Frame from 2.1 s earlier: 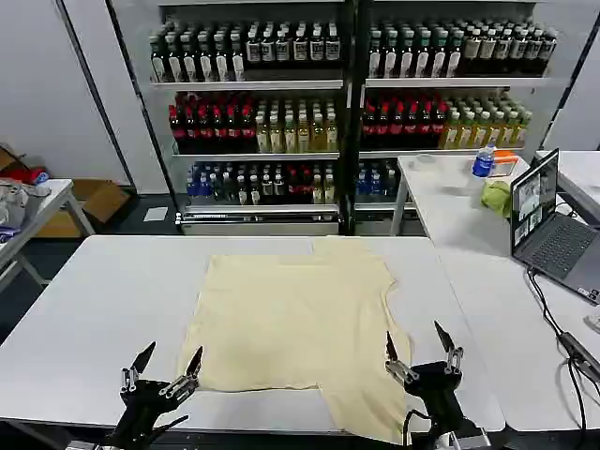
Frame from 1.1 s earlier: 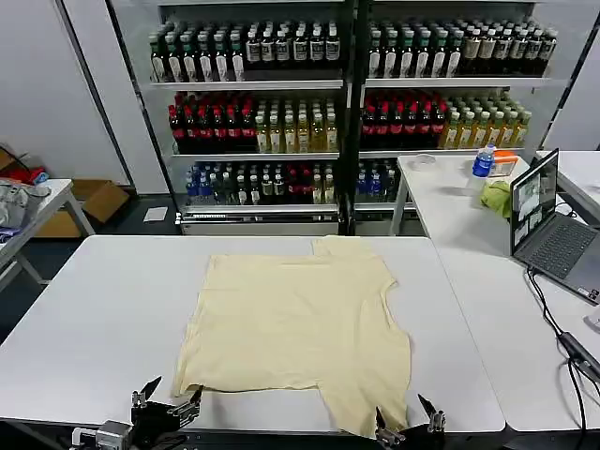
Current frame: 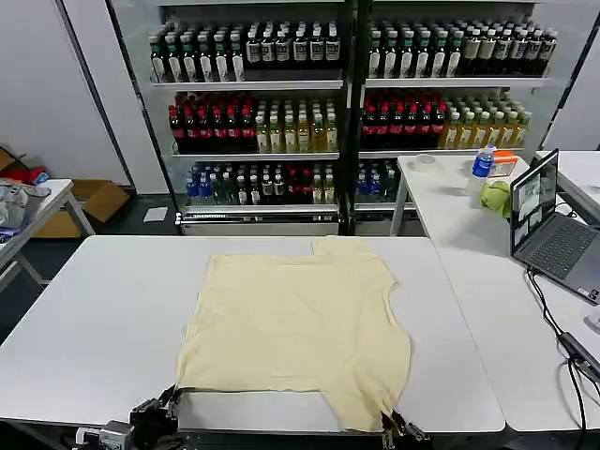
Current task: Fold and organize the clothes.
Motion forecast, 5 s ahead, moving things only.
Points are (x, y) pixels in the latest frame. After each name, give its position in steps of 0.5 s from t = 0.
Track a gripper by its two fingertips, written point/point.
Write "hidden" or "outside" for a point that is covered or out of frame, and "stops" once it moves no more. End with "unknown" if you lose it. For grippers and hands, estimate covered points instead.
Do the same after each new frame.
pale yellow T-shirt: (304, 328) (303, 326) (302, 317) (301, 310) (300, 302) stops
robot's left gripper: (181, 392)/(182, 392) (180, 386)/(180, 386) (176, 369)/(176, 369) (178, 354)/(179, 355) (184, 343)/(184, 343) (187, 331)/(187, 331) (193, 325)/(193, 325) (185, 321)/(215, 329) (183, 326)/(214, 333) (177, 339)/(208, 344) (197, 339)/(198, 339)
robot's right gripper: (381, 408)/(381, 408) (386, 391)/(386, 391) (392, 368)/(392, 368) (394, 343)/(394, 343) (389, 321)/(389, 321) (385, 304)/(385, 304) (379, 301)/(379, 301) (363, 311)/(393, 301) (368, 315)/(400, 305) (382, 328)/(415, 320) (397, 333)/(397, 333)

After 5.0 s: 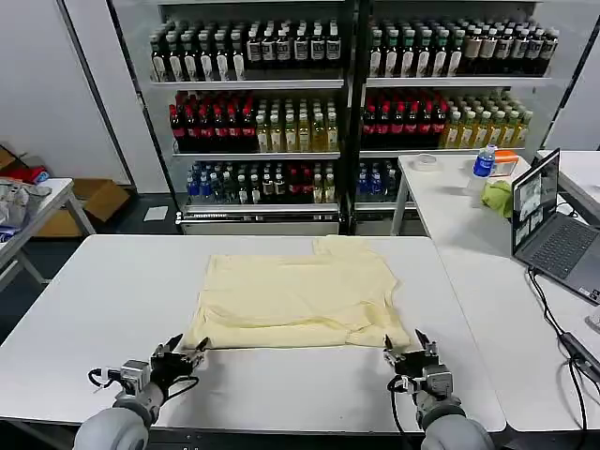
pale yellow T-shirt: (299, 298) (299, 299) (301, 301) (305, 308) (309, 322) (309, 332) (309, 343) (309, 352) stops
robot's left gripper: (197, 339)/(198, 339) (197, 340)/(197, 340) (196, 341)/(196, 341) (195, 353)/(196, 353) (193, 373)/(194, 373) (188, 393)/(188, 394) (165, 396)/(200, 404) (160, 358)/(194, 364) (174, 318)/(205, 322) (192, 302)/(220, 306) (196, 295)/(223, 298)
robot's right gripper: (397, 333)/(397, 333) (397, 337)/(397, 337) (403, 338)/(403, 338) (410, 350)/(410, 350) (421, 375)/(421, 375) (428, 399)/(428, 399) (412, 393)/(452, 382) (407, 341)/(444, 333) (383, 295)/(414, 288) (371, 278)/(399, 273) (362, 280)/(389, 276)

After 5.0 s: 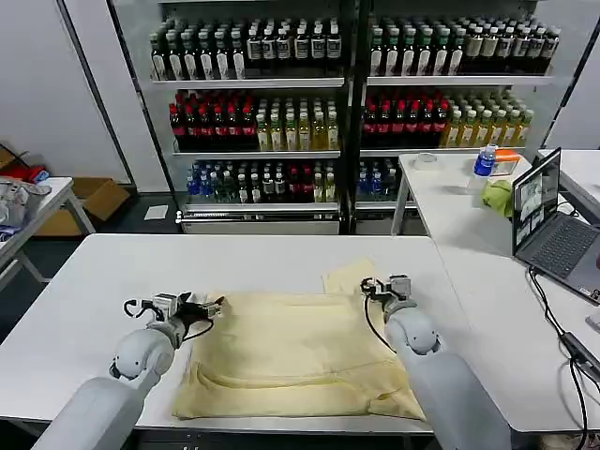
pale yellow T-shirt: (307, 351) (302, 348) (299, 344) (300, 342) (303, 342) (303, 350) (305, 358) (307, 363) (307, 363) (307, 363) (281, 362)
robot's left gripper: (196, 295)/(223, 298) (214, 298)/(215, 298) (214, 298)/(214, 298) (212, 292)/(212, 292) (211, 290)/(211, 290) (211, 308)/(211, 308) (211, 338)/(211, 339) (193, 345)/(223, 356) (181, 347)/(214, 353) (207, 362)/(207, 362) (208, 366)/(209, 366)
robot's right gripper: (362, 280)/(389, 276) (373, 283)/(373, 283) (372, 282)/(372, 282) (377, 265)/(377, 265) (383, 266)/(383, 266) (392, 287)/(392, 287) (401, 326)/(401, 326) (390, 352)/(424, 346) (397, 352)/(433, 346) (392, 351)/(428, 345) (389, 350)/(426, 344)

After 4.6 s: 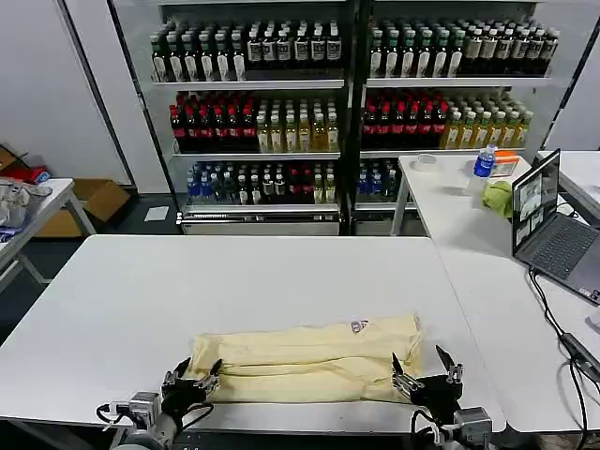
pale yellow T-shirt: (307, 363) (274, 362) (242, 361) (228, 360) (240, 359) (252, 358) (259, 358) stops
robot's left gripper: (208, 364)/(208, 364) (207, 366)/(207, 366) (167, 353)/(168, 353) (105, 330)/(105, 330) (163, 317)/(163, 317) (221, 321)/(221, 321) (263, 335)/(264, 334) (272, 340)/(298, 334) (245, 335)/(271, 327) (190, 342)/(216, 334) (182, 356)/(206, 346)
robot's right gripper: (391, 351)/(428, 344) (389, 350)/(426, 343) (386, 345)/(424, 338) (381, 345)/(417, 337) (380, 344)/(415, 335) (376, 342)/(410, 332) (370, 341)/(404, 331) (371, 337)/(405, 327) (366, 335)/(400, 325) (362, 331)/(396, 321) (363, 328)/(396, 318)

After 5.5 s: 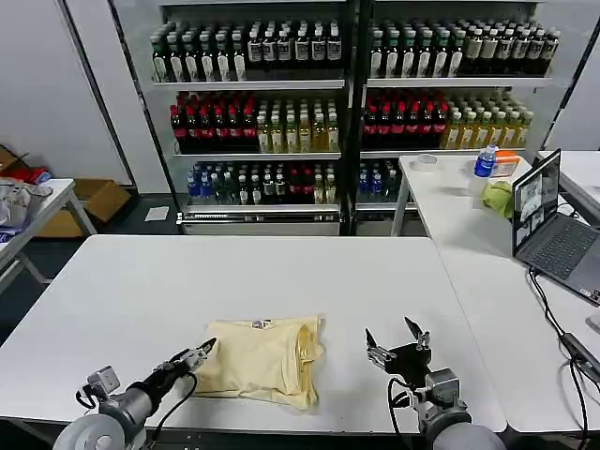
pale yellow T-shirt: (259, 360) (261, 360) (263, 360) (260, 358) (196, 346) (141, 337) (133, 331) (198, 334) (255, 332) (274, 331) (277, 331)
robot's left gripper: (194, 355)/(217, 344) (216, 346)/(225, 342) (223, 340)/(224, 340) (222, 332)/(222, 332) (175, 322)/(175, 322) (76, 282)/(76, 282) (159, 316)/(159, 316) (241, 315)/(242, 315) (300, 318)/(325, 311) (328, 308)/(355, 302) (254, 295)/(282, 290)
robot's right gripper: (365, 328)/(398, 317) (365, 327)/(399, 317) (364, 327)/(398, 317) (364, 326)/(397, 317) (361, 321)/(394, 311) (359, 318)/(393, 309) (363, 320)/(397, 312) (362, 322)/(396, 313) (365, 321)/(399, 312) (368, 313)/(402, 305) (369, 305)/(403, 299)

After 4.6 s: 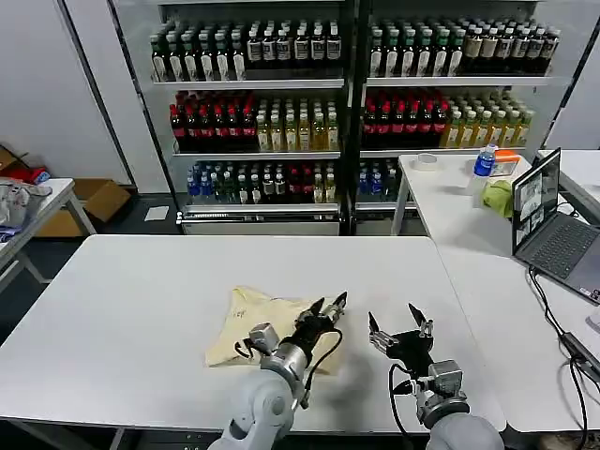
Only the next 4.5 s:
robot's left gripper: (325, 304)/(352, 297) (232, 297)/(262, 293) (176, 312)/(210, 309) (165, 317)/(201, 314) (162, 321)/(199, 319) stops
robot's right gripper: (368, 311)/(402, 303) (368, 304)/(403, 298) (368, 305)/(403, 300) (355, 306)/(389, 302) (322, 314)/(352, 315) (321, 307)/(322, 307) (321, 297)/(321, 297) (312, 289)/(339, 292) (344, 286)/(376, 282) (373, 298)/(410, 291)

